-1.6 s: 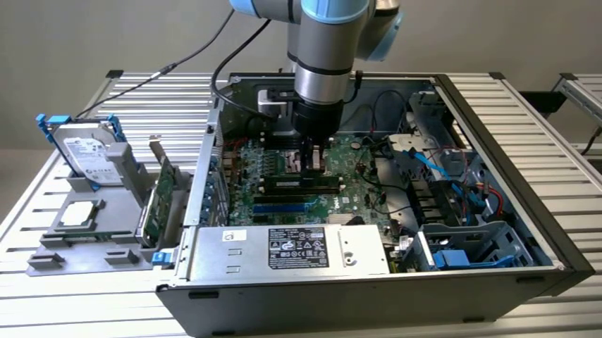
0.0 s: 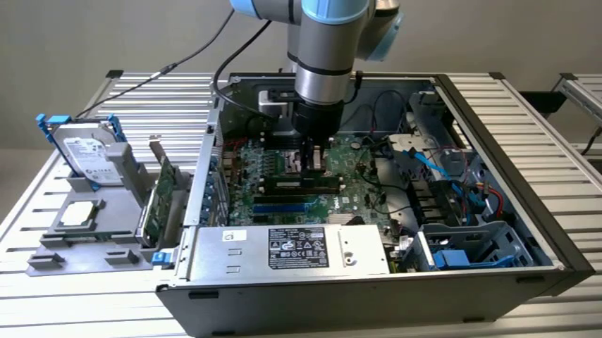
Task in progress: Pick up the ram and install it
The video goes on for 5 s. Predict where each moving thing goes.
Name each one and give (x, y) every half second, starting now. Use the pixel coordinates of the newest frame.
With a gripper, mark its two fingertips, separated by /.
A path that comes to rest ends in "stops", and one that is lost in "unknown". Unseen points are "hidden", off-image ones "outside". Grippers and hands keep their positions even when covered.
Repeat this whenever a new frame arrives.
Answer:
gripper: (306, 184)/(306, 185) (306, 184)/(306, 186) (305, 185)/(306, 186) (305, 183)/(306, 188) (304, 178)/(306, 190) (304, 171)/(306, 185) (304, 169)/(306, 182) (305, 173)/(305, 178) stops

